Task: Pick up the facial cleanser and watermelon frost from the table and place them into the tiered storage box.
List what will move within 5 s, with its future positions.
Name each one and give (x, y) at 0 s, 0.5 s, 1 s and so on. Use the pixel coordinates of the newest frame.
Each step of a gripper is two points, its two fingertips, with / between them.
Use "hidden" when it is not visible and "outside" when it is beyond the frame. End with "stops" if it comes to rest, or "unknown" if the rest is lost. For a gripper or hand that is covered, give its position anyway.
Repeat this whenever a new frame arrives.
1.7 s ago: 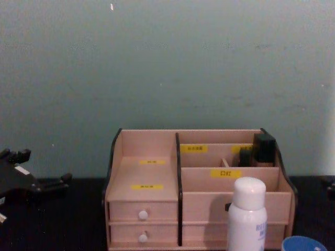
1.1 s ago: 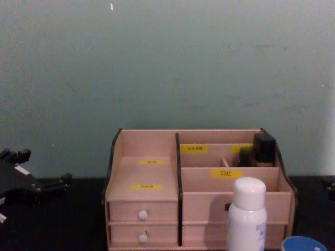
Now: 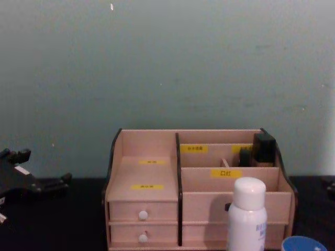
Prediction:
robot's right gripper: (327, 181)/outside (327, 181)/outside (330, 179)/outside outside outside outside (329, 223)/outside (304, 236)/(326, 196) (279, 243)/(298, 201) (261, 244)/(277, 203) (249, 243)/(264, 204)

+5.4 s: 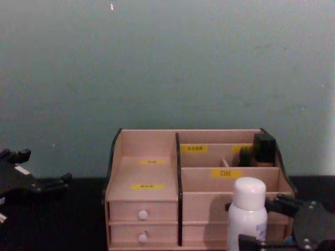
white spray bottle: (247, 229) (247, 229) (247, 229) (247, 229) (247, 229) (247, 229) (247, 228) (248, 221) (249, 199) (243, 170) (237, 141)
robot's right gripper: (241, 241)/(257, 203) (235, 238)/(250, 201) (231, 236)/(247, 201) (232, 236)/(247, 201) (232, 235)/(247, 202) (234, 228)/(243, 207) (234, 228)/(243, 207) (235, 222)/(243, 201) (238, 194)/(246, 175) (234, 151)/(243, 136) (229, 125)/(240, 112)

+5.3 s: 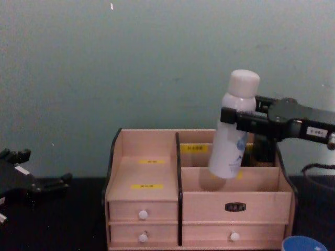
white spray bottle: (234, 124) (227, 110) (220, 108) (216, 110) (212, 113) (208, 116) (206, 121) (204, 126) (202, 132) (200, 137) (199, 140)
robot's right gripper: (225, 113)/(236, 102) (218, 99)/(229, 89) (211, 97)/(223, 88) (206, 98)/(218, 90) (202, 102)/(214, 93) (198, 106)/(210, 97) (195, 111)/(207, 102) (193, 116)/(204, 106) (191, 123)/(203, 114) (190, 128)/(202, 118) (189, 132)/(201, 122)

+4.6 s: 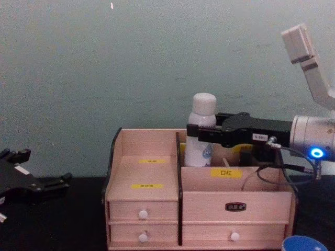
white spray bottle: (200, 138) (199, 141) (198, 142) (198, 142) (197, 144) (196, 147) (195, 150) stops
robot's right gripper: (190, 129)/(202, 119) (189, 133)/(201, 123) (189, 135)/(201, 125) (189, 135)/(201, 125) (186, 137)/(203, 123) (185, 138)/(205, 122) (190, 134)/(211, 117) (202, 122)/(224, 104) (222, 132)/(244, 110) (247, 151)/(266, 127) (266, 170)/(282, 144)

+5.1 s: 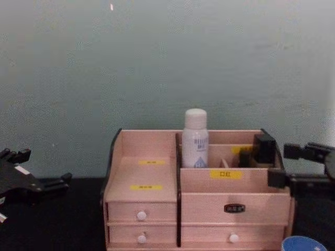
robot's right gripper: (270, 175)/(286, 149) (295, 208)/(310, 180) (309, 233)/(323, 204) (305, 246)/(321, 217) outside/(316, 224) outside/(315, 231) outside/(316, 236) outside/(315, 240) outside/(314, 241) outside/(314, 241) outside/(312, 243)

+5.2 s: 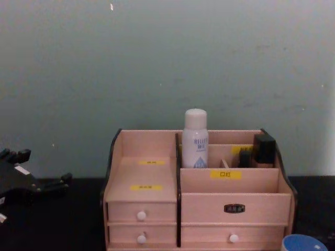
frosted jar with blue lid: (303, 249) (303, 249) (302, 249) (296, 247) (284, 242) (272, 237) (248, 224) (220, 210) (196, 196) (178, 182) (168, 176)
robot's right gripper: outside/(311, 244) outside/(311, 244) outside/(311, 244) outside/(306, 238) (293, 250)/(301, 227) (279, 240)/(285, 214) (255, 226)/(261, 200) (222, 209)/(229, 183) (198, 196)/(207, 173) (178, 177)/(190, 157) (162, 170)/(175, 151)

